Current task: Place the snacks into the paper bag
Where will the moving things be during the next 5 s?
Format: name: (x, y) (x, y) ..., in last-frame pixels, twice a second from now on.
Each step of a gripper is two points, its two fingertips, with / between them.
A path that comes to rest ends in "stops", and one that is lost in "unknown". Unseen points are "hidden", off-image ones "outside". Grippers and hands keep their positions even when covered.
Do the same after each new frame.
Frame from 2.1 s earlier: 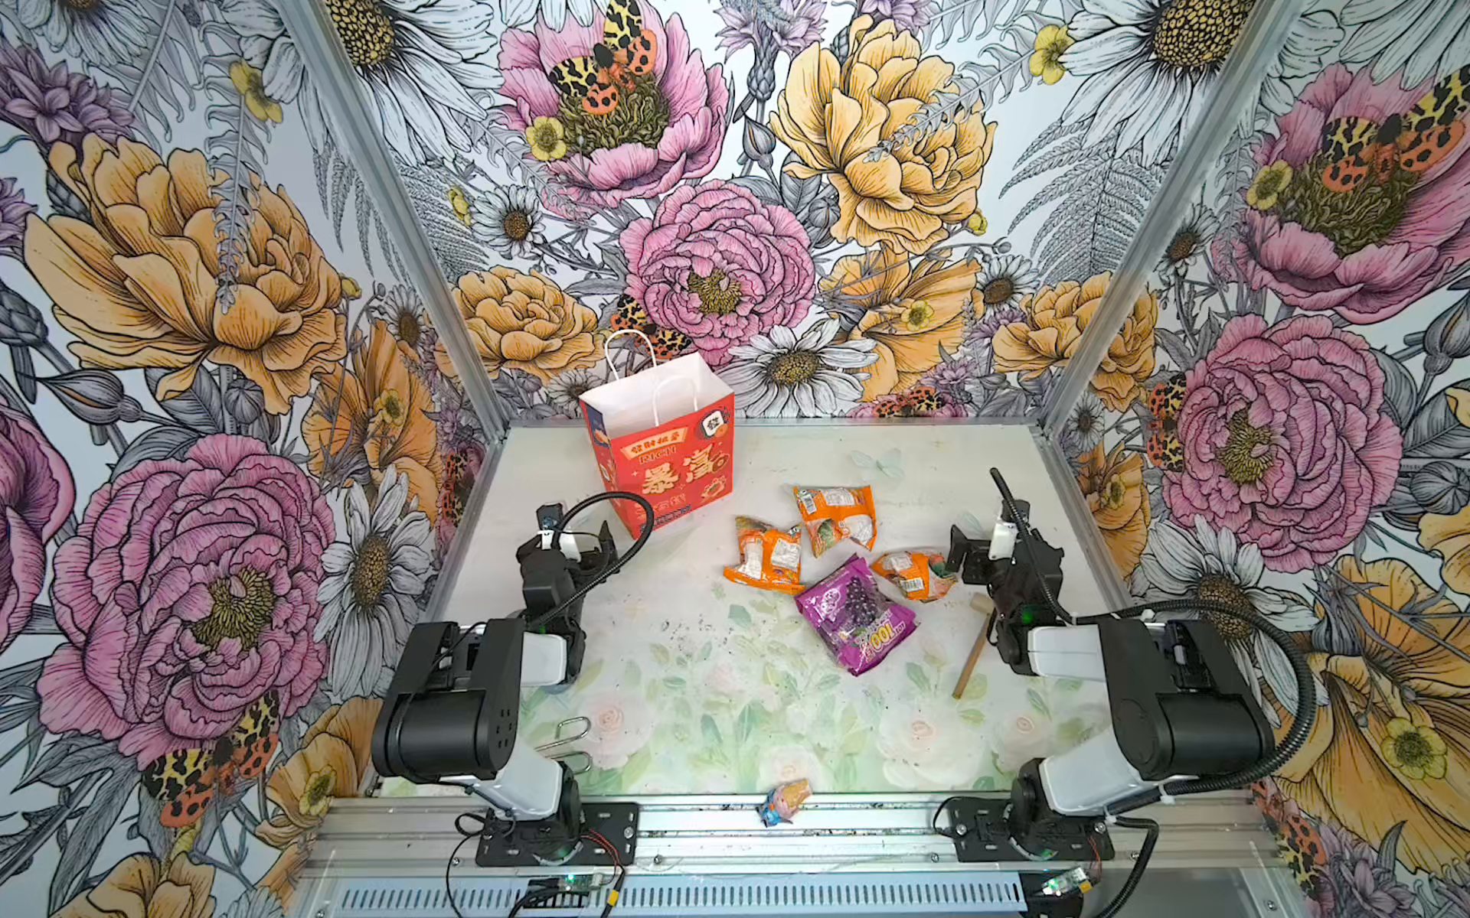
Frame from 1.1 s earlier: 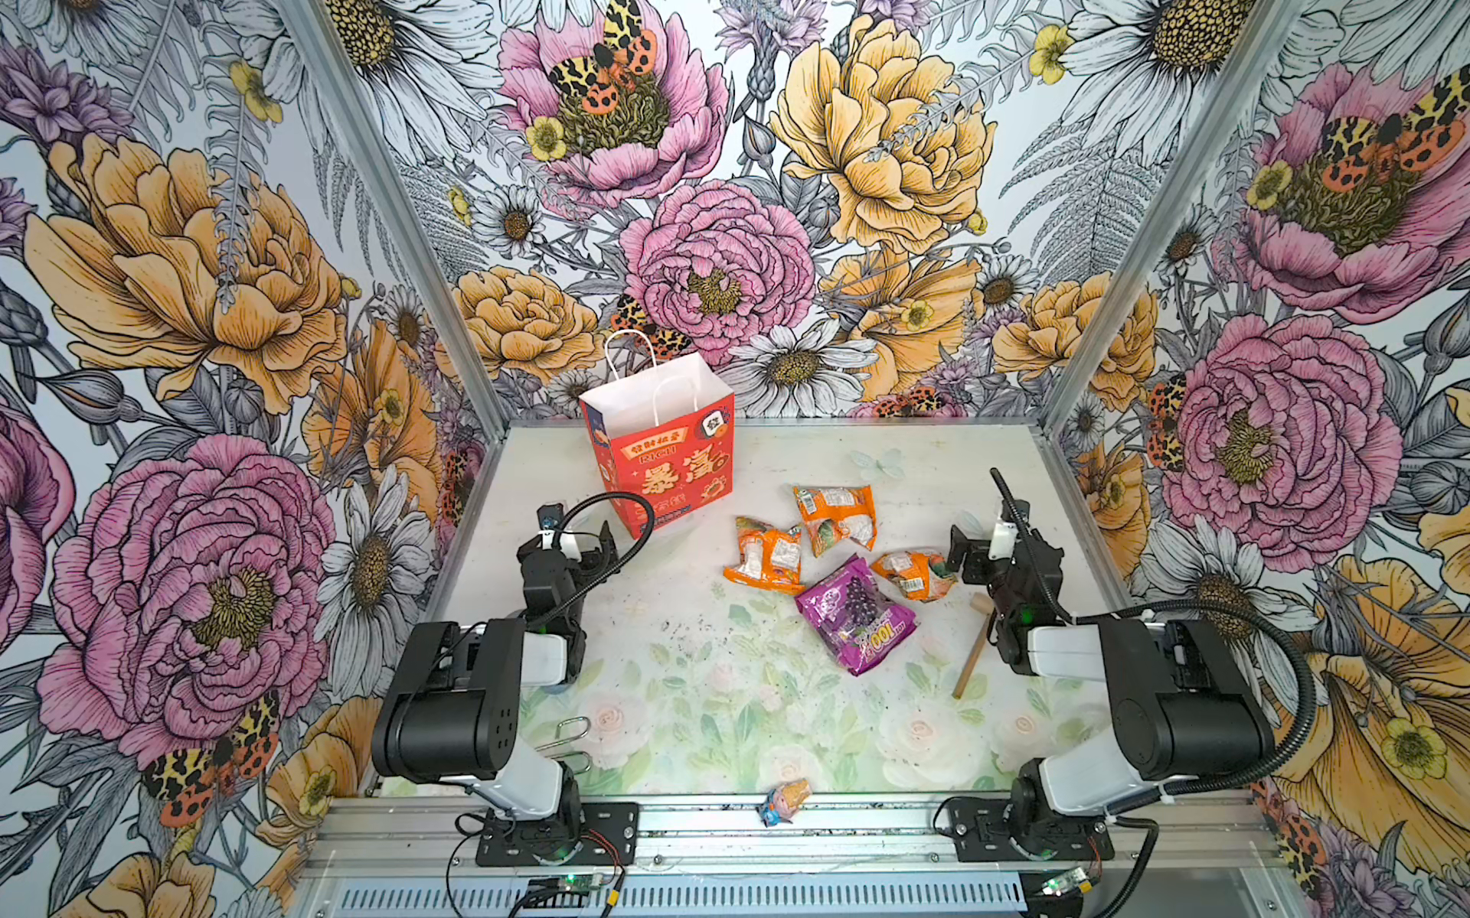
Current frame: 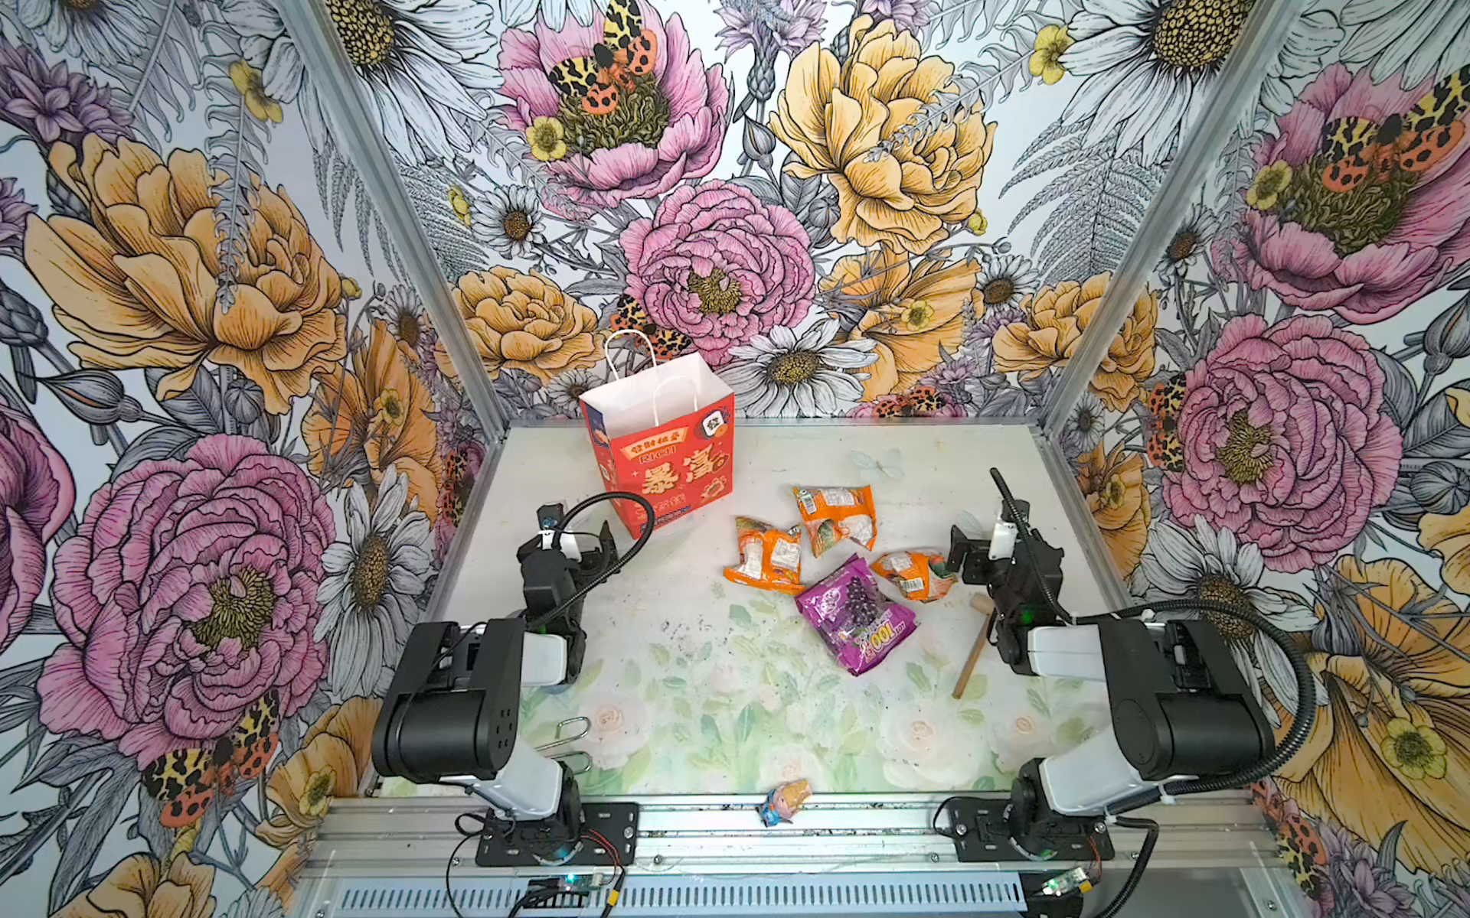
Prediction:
red paper bag: (659, 445) (659, 445) (659, 445) (659, 445) (659, 445) (660, 445) (663, 447) (671, 451) (684, 454) stops
robot's left gripper: (551, 532)/(608, 526) (540, 502)/(599, 493) (478, 444)/(539, 425) (487, 440)/(540, 421) (507, 425)/(557, 408) (524, 424)/(574, 408) (536, 442)/(586, 427) (550, 451)/(601, 437) (563, 471)/(616, 460) (560, 476)/(614, 465) (571, 485)/(624, 473)
robot's right gripper: (954, 529)/(1011, 533) (960, 527)/(1008, 530) (953, 473)/(1000, 474) (941, 479)/(987, 481) (943, 477)/(990, 479) (943, 477)/(989, 479) (940, 477)/(987, 479) (940, 479)/(986, 481) (939, 479)/(986, 481) (926, 477)/(970, 478) (887, 492)/(927, 488)

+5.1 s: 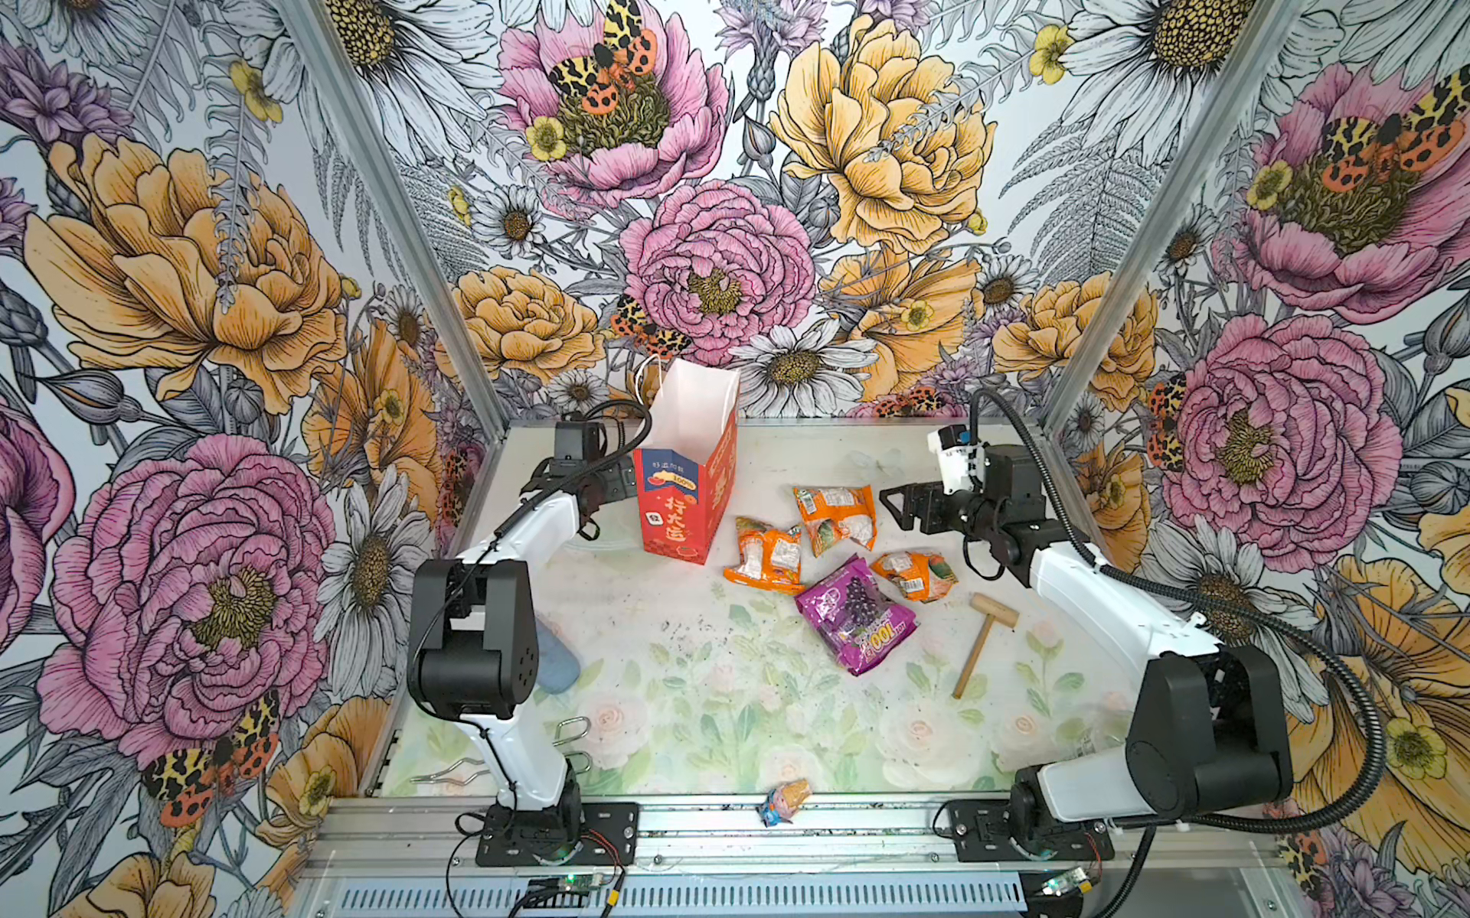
robot's left gripper: (574, 486)/(627, 474) (539, 467)/(597, 449) (557, 418)/(618, 407) (590, 398)/(645, 389) (616, 415)/(666, 404) (620, 422)/(667, 409) (626, 425)/(660, 415) (632, 421)/(655, 413) (637, 420)/(650, 415) stops
robot's right gripper: (882, 495)/(921, 491) (863, 508)/(901, 502) (852, 507)/(890, 501) (846, 511)/(885, 503) (846, 513)/(886, 505) (844, 515)/(884, 507) (843, 517)/(883, 509) (843, 517)/(883, 509) (843, 516)/(883, 508) (826, 527)/(863, 516) (788, 541)/(821, 524)

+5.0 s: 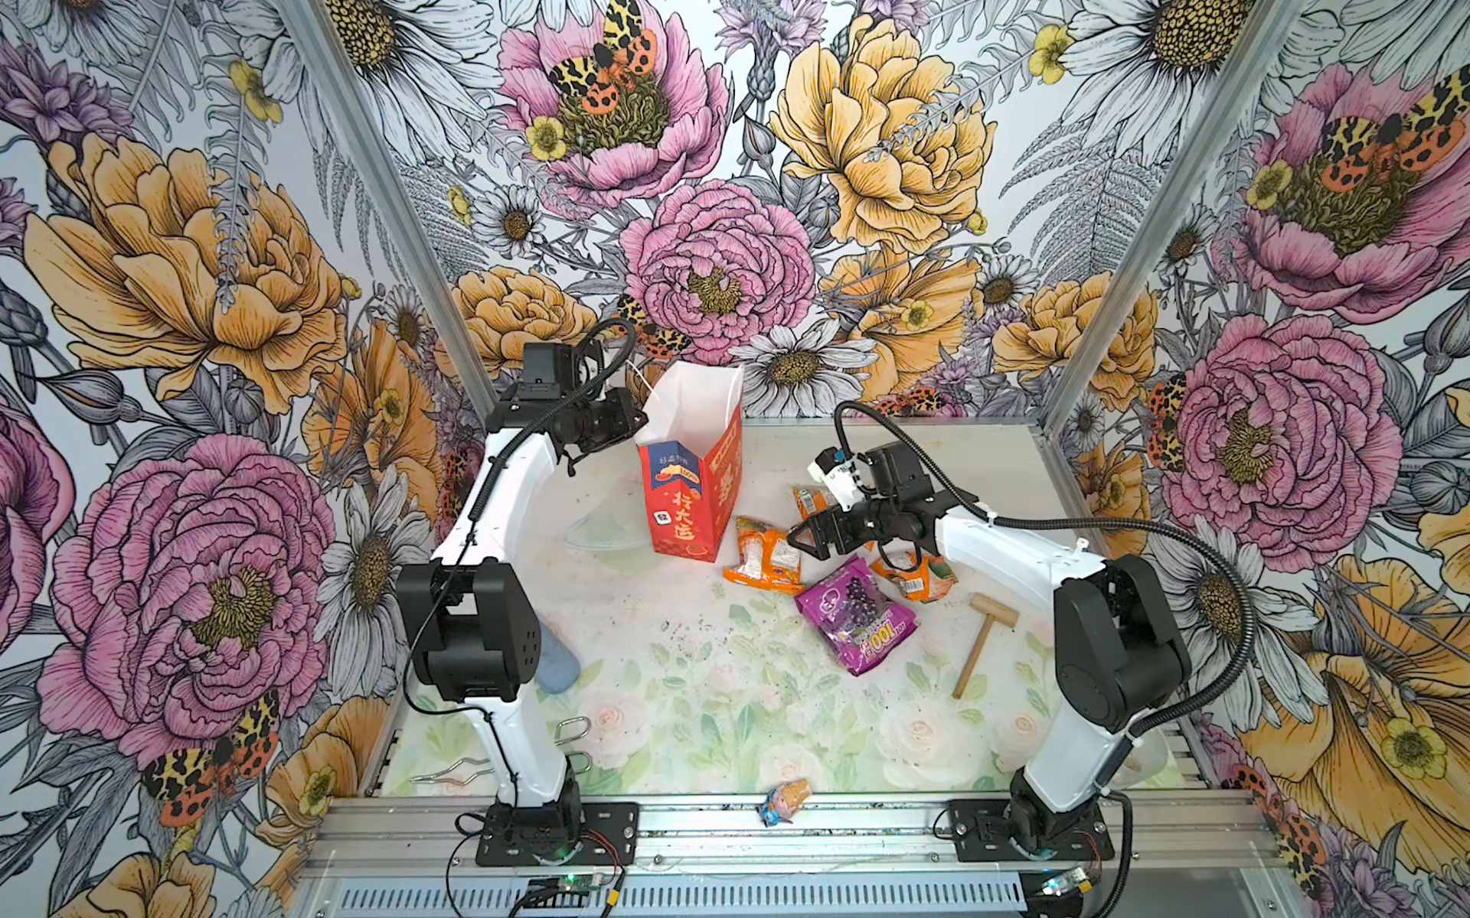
red paper bag: (691, 461) (690, 461) (689, 461) (689, 461) (686, 462) (684, 465) (689, 473) (705, 482) (724, 487) stops
orange snack packet: (767, 555) (767, 555) (767, 555) (767, 556) (772, 553) (795, 537) (825, 526) (845, 527) stops
orange snack packet: (836, 516) (836, 516) (836, 516) (836, 516) (838, 514) (852, 503) (873, 490) (885, 484) stops
robot's left gripper: (647, 420)/(648, 419) (647, 419)/(648, 419) (646, 419)/(647, 419) (644, 421)/(644, 421) (641, 423)/(642, 423) (641, 424)/(641, 424) (641, 433)/(641, 433) (670, 447)/(670, 446) (680, 443)/(680, 443) stops
robot's right gripper: (788, 541)/(821, 524) (767, 540)/(797, 522) (726, 541)/(746, 530) (724, 558)/(744, 550) (741, 568)/(769, 557) (763, 551)/(797, 542) (798, 534)/(836, 529) (815, 537)/(854, 532) (818, 534)/(860, 522) (833, 583)/(877, 568) (829, 610)/(871, 588)

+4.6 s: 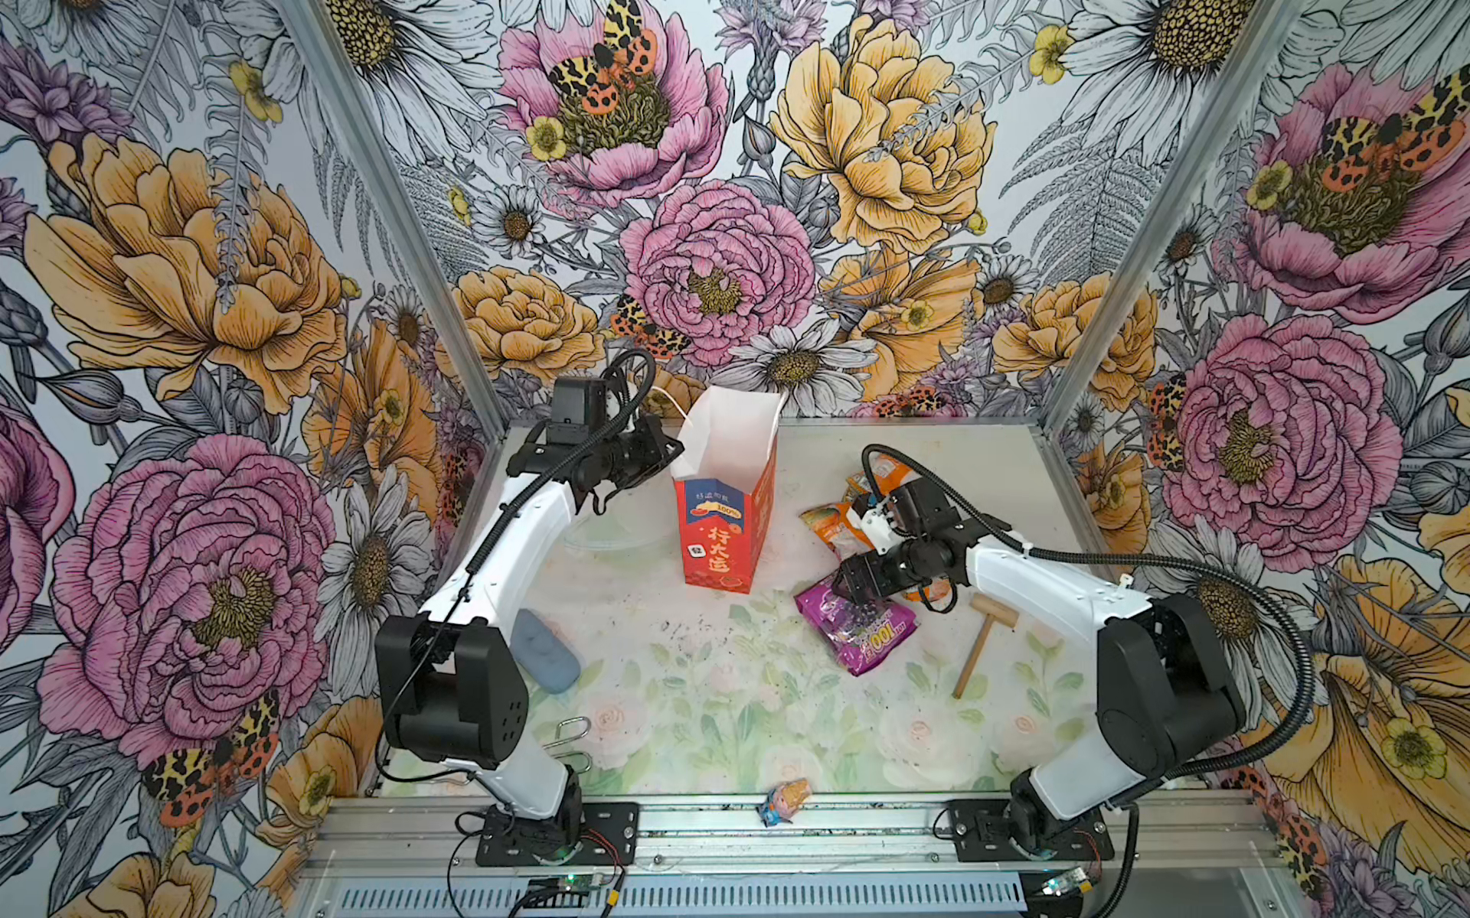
purple snack packet: (855, 615) (855, 615) (856, 609) (857, 606) (861, 576) (868, 516) (850, 412) (817, 314) (740, 322) (694, 352) (715, 365)
robot's right gripper: (833, 590)/(876, 574) (829, 613)/(871, 589) (842, 604)/(864, 592) (844, 597)/(858, 588) (850, 565)/(863, 559) (863, 505)/(874, 503) (870, 395)/(880, 395) (824, 297)/(831, 298) (730, 286)/(734, 285) (712, 329)/(714, 329) (726, 350)/(728, 350)

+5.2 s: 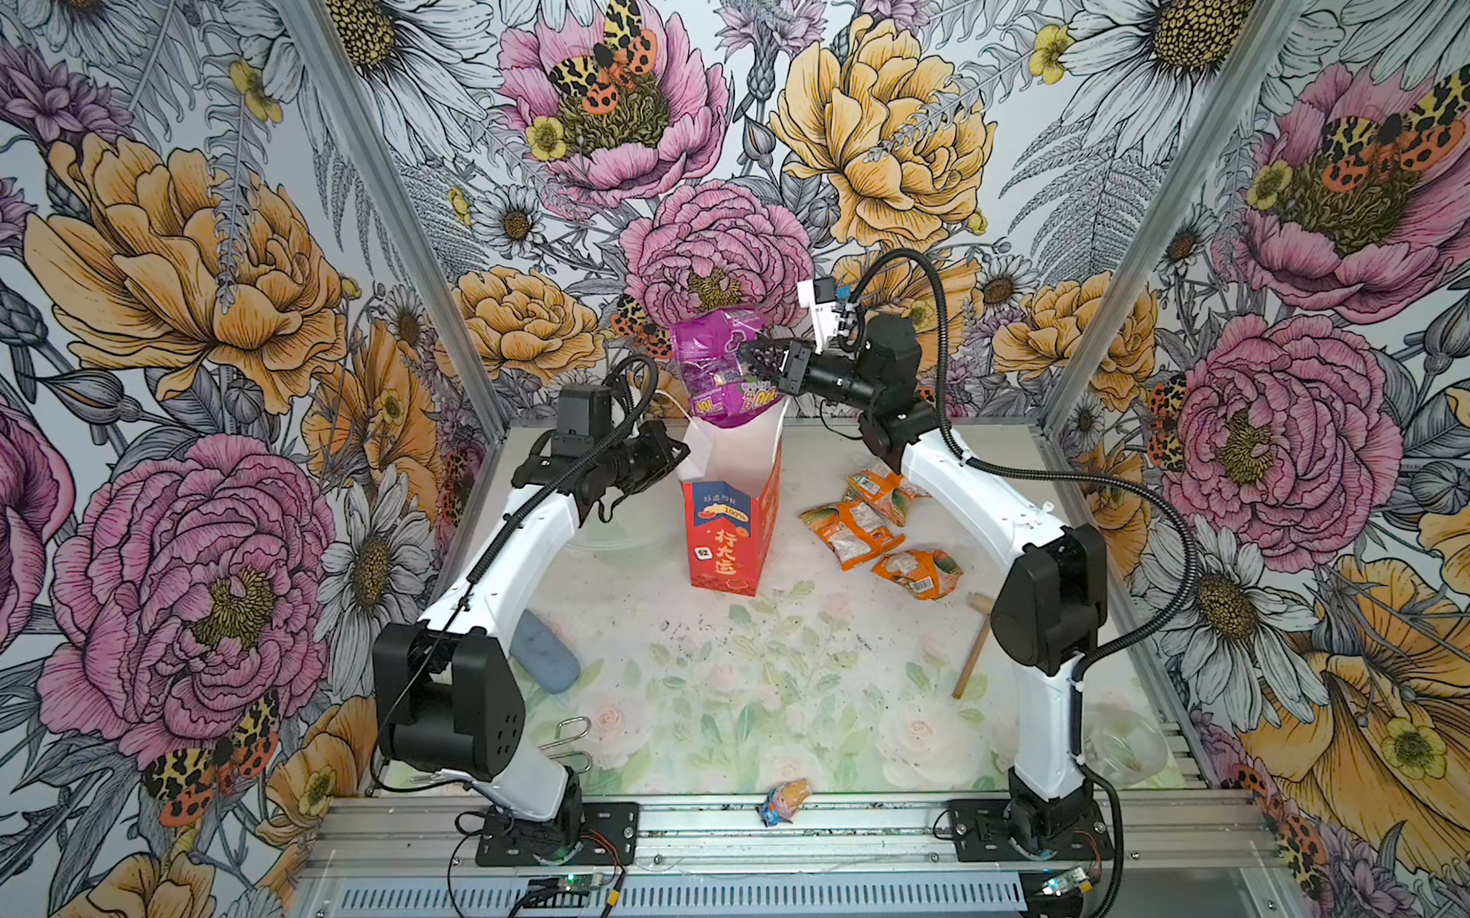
purple snack packet: (726, 369) (724, 390) (724, 397) (718, 389) (712, 393) (712, 397) (712, 399) (718, 409) (725, 416) (733, 424) (740, 427)
robot's right gripper: (741, 346)/(743, 346) (744, 369)/(746, 369) (742, 376)/(743, 376) (734, 363)/(735, 363) (727, 374)/(728, 373) (725, 376)/(726, 375) (729, 377)/(729, 376) (735, 379)/(735, 378) (746, 392)/(746, 392) (752, 402)/(753, 402) (749, 411)/(750, 410)

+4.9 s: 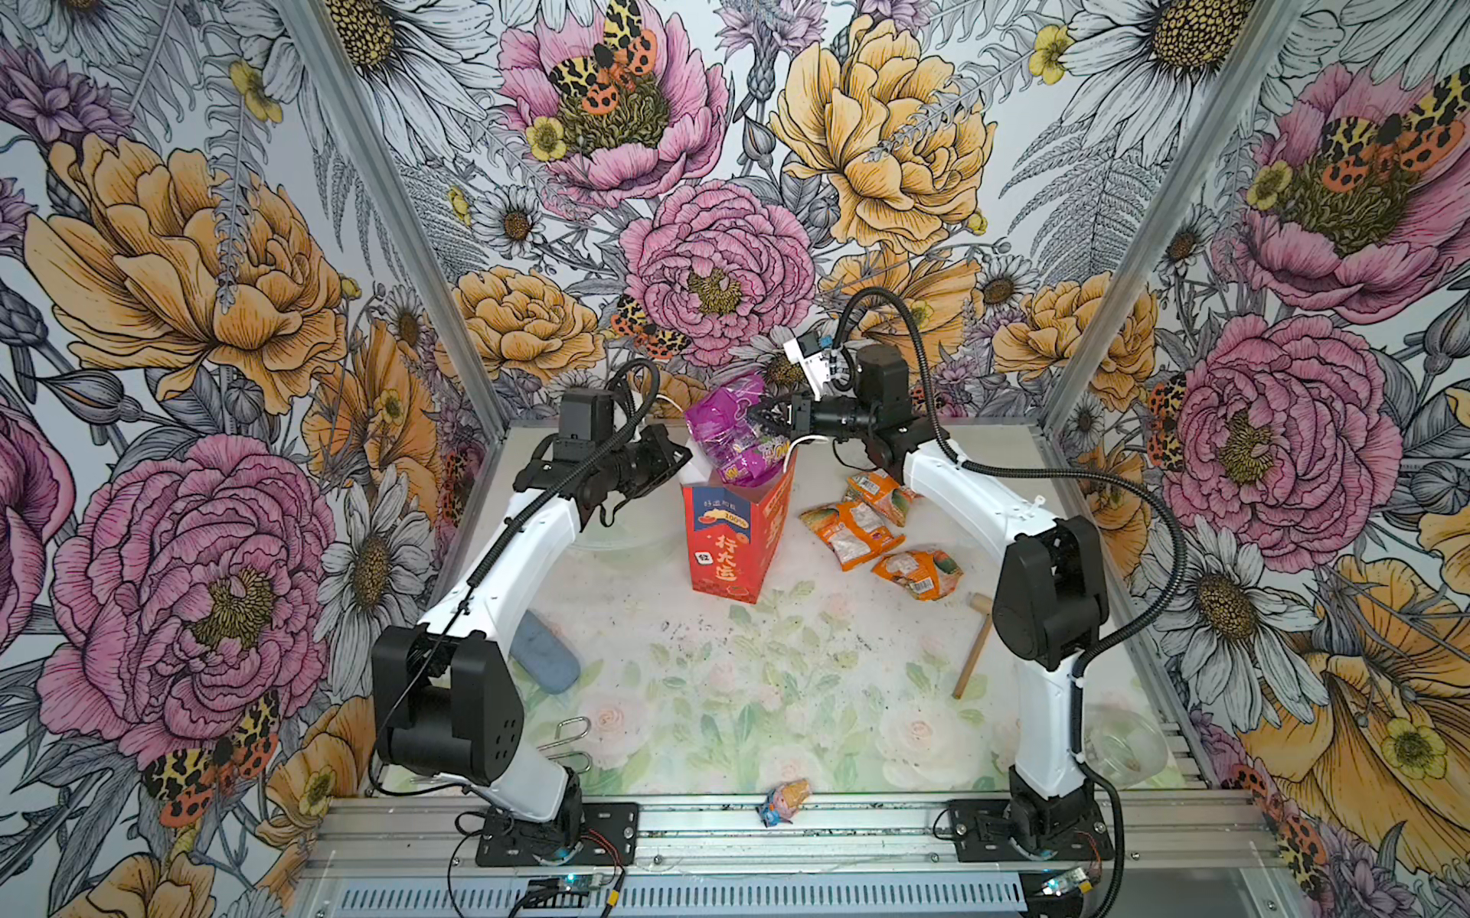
red paper bag: (737, 498) (737, 496) (737, 496) (737, 496) (737, 496) (743, 496) (752, 498) (767, 500) stops
purple snack packet: (740, 429) (740, 418) (740, 418) (737, 413) (726, 425) (747, 422) (751, 422) (765, 420) (772, 425) (776, 431) (778, 442)
robot's left gripper: (690, 455)/(691, 455) (690, 454)/(691, 454) (690, 454)/(691, 454) (690, 454)/(691, 454) (690, 454)/(691, 454) (692, 455)/(693, 454) (715, 459)/(715, 458) (728, 459)/(728, 459) stops
robot's right gripper: (750, 409)/(752, 409) (749, 387)/(749, 386) (751, 395)/(751, 395) (747, 393)/(748, 392) (737, 404)/(739, 404) (757, 406)/(760, 406) (757, 403)/(761, 403) (767, 402)/(771, 402) (770, 403)/(775, 403) (778, 409)/(782, 410) (775, 420)/(780, 421)

